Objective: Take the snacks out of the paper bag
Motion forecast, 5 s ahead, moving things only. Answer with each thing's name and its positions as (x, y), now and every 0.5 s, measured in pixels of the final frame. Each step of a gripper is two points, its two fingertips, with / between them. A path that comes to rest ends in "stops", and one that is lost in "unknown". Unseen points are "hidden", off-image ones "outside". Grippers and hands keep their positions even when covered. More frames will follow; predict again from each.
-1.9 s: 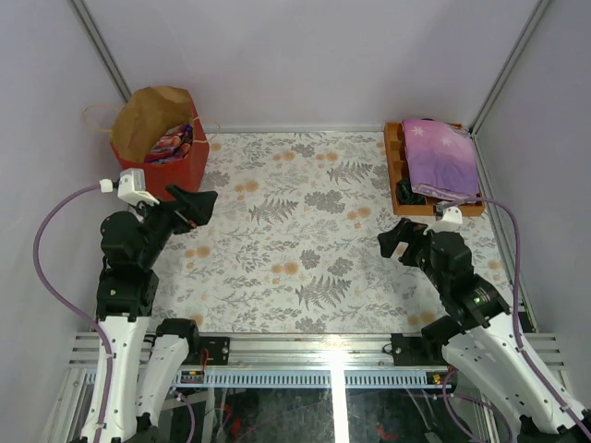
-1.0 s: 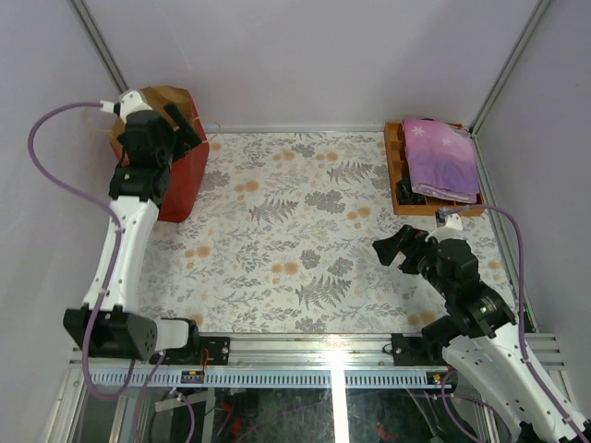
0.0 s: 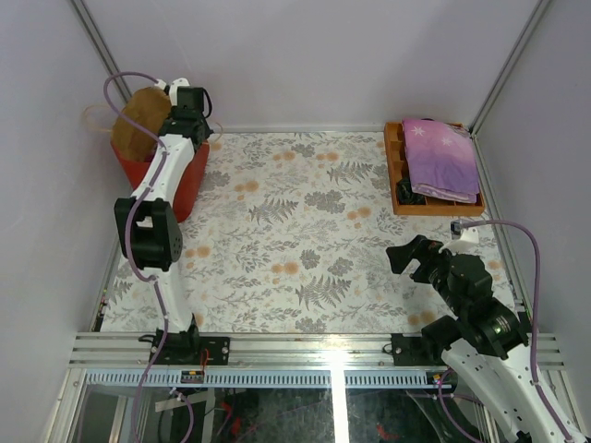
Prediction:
red paper bag: (163, 155) (187, 167) (211, 178) (226, 186) stops
purple candy packet: hidden hidden hidden hidden (254, 201) (254, 201) (254, 201) (254, 201) (254, 201) (274, 209) (295, 217)
robot's left gripper: (192, 132)/(193, 132) (232, 163)/(232, 163) (265, 199)/(265, 199) (274, 203)/(303, 206) (285, 181)/(317, 195) (241, 167)/(273, 175) (254, 177)/(257, 178) (247, 169)/(247, 169) (246, 171)/(246, 171) (246, 171)/(246, 171) (241, 170)/(241, 170)
robot's right gripper: (387, 248)/(415, 253) (381, 253)/(408, 259) (372, 259)/(398, 265) (367, 260)/(392, 266) (360, 262)/(385, 268) (343, 252)/(365, 260) (309, 211)/(328, 224) (279, 188)/(290, 203) (271, 184)/(278, 195) (272, 193)/(272, 193) (280, 206)/(280, 206)

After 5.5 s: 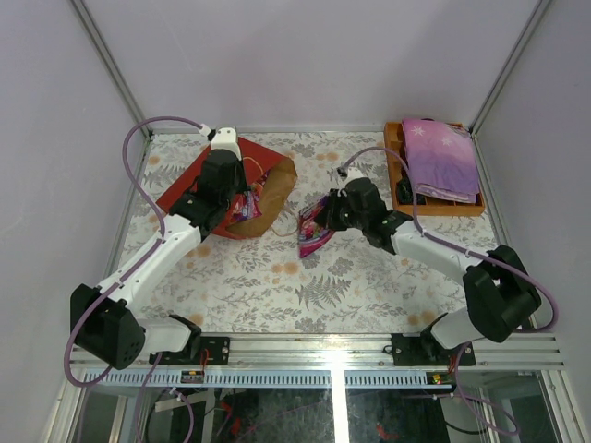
purple candy packet: (317, 225) (349, 206) (350, 204) (350, 202) (350, 202) (351, 202) (351, 202) (351, 202) (352, 195) (356, 177) (362, 160)
robot's left gripper: (240, 170)/(241, 170) (243, 172)/(245, 172) (246, 173)/(248, 173) (246, 173)/(248, 173) (245, 174)/(248, 174) (243, 173)/(246, 173) (243, 175)/(246, 174) (243, 175)/(247, 174) (243, 175)/(247, 174) (243, 177)/(247, 177) (246, 181)/(250, 181)
robot's right gripper: (315, 218)/(316, 218) (339, 193)/(364, 194) (348, 192)/(373, 193) (341, 215)/(366, 215) (344, 202)/(371, 203) (337, 196)/(362, 196) (338, 204)/(363, 204) (348, 193)/(365, 194) (347, 198)/(358, 198) (352, 178)/(365, 179) (359, 157)/(372, 158)

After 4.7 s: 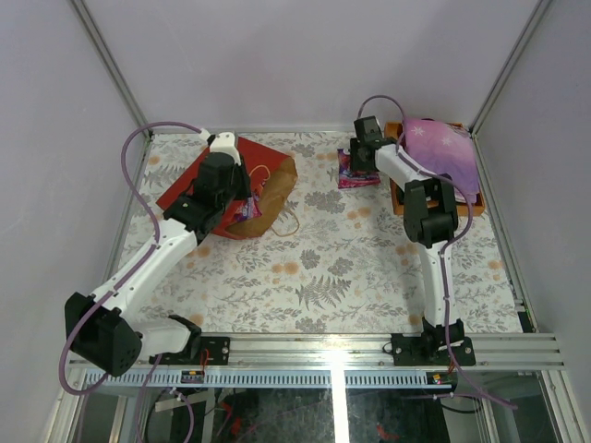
purple candy packet: (357, 168) (366, 152) stops
purple candy packet: (241, 203) (241, 203) (241, 203) (241, 203) (241, 203) (241, 203) (241, 204) (241, 205) (271, 215) (321, 221) (353, 217)
robot's left gripper: (243, 178)/(248, 177) (247, 181)/(252, 180) (242, 175)/(252, 174) (215, 194)/(249, 190) (184, 214)/(216, 201) (165, 234)/(197, 219) (166, 249)/(197, 234) (165, 250)/(195, 234) (159, 260)/(186, 238) (170, 250)/(199, 232) (190, 232)/(223, 224)
robot's right gripper: (355, 169)/(368, 169) (363, 154)/(377, 155) (353, 156)/(376, 164) (281, 211)/(301, 210) (258, 204)/(275, 205) (250, 206)/(267, 207) (242, 204)/(258, 205) (247, 211)/(249, 211) (275, 224)/(275, 224) (337, 231)/(337, 231) (364, 225)/(364, 225)

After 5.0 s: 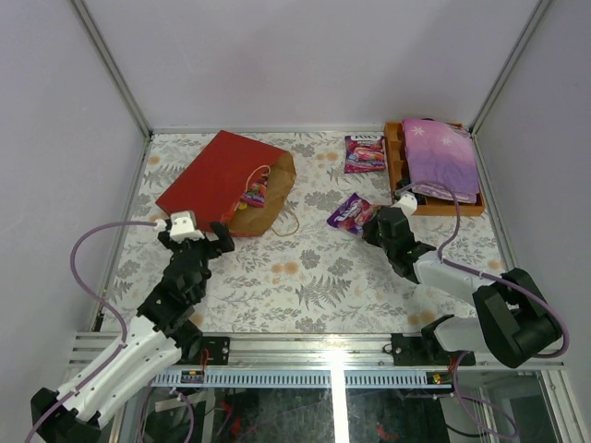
purple candy packet: (355, 217) (359, 216) (364, 210) (362, 205) stops
robot's left gripper: (193, 229)/(226, 223) (228, 189)/(261, 191) (282, 191)/(311, 198) (266, 183)/(297, 192) (277, 176)/(306, 182) (319, 186)/(347, 195) (319, 191)/(347, 201) (276, 179)/(309, 186) (211, 154)/(247, 150) (206, 162)/(242, 161) (226, 163)/(261, 168)
robot's right gripper: (365, 225)/(365, 225) (370, 224)/(370, 224) (374, 217)/(375, 218) (352, 207)/(377, 221) (323, 203)/(349, 211) (340, 205)/(364, 213) (350, 204)/(372, 213) (346, 197)/(365, 207) (297, 180)/(311, 190) (263, 175)/(272, 187) (276, 188)/(286, 202)

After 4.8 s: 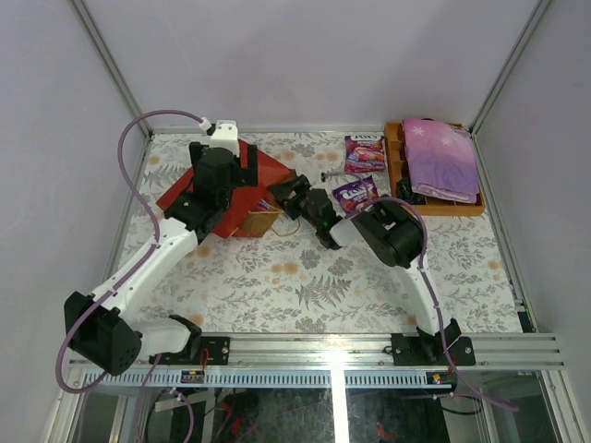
purple candy packet: (253, 189) (253, 189) (253, 189) (254, 190) (256, 190) (254, 190) (253, 194) (270, 203) (302, 207) (316, 190) (319, 161)
robot's left gripper: (212, 161)/(248, 162) (253, 177)/(283, 190) (239, 175)/(272, 186) (253, 181)/(262, 184) (240, 160)/(240, 160) (242, 162)/(242, 162) (239, 166)/(239, 166) (234, 166)/(234, 166) stops
robot's right gripper: (269, 186)/(277, 199) (299, 168)/(307, 183) (301, 184)/(310, 201) (288, 181)/(295, 197) (268, 189)/(277, 203) (260, 185)/(269, 198) (264, 200)/(264, 200) (275, 198)/(275, 198) (319, 200)/(319, 200) (331, 187)/(331, 187) (335, 155)/(335, 155)

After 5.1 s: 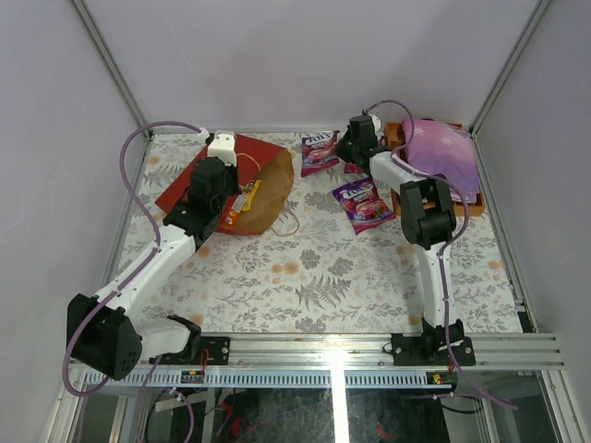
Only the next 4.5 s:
red paper bag: (227, 185) (227, 185) (227, 185) (227, 185) (227, 185) (227, 185) (227, 185) (226, 184) (223, 190) (223, 200)
orange snack packet: (233, 201) (233, 201) (233, 201) (233, 201) (233, 201) (233, 201) (233, 201) (232, 200) (223, 208) (221, 221)
robot's left gripper: (232, 168)/(232, 168) (231, 169)/(231, 169) (234, 170)/(234, 170) (239, 170)/(239, 170) (241, 173)/(241, 173) (239, 174)/(239, 174) (237, 175)/(237, 175) (223, 172)/(223, 172) (205, 184)/(205, 184) (192, 205)/(192, 205)
robot's right gripper: (333, 149)/(333, 149) (321, 144)/(340, 156) (355, 175)/(384, 180) (344, 209)/(372, 203) (348, 197)/(375, 199) (355, 195)/(381, 205) (357, 184)/(385, 192) (292, 197)/(313, 203) (234, 204)/(250, 212) (224, 225)/(236, 236)

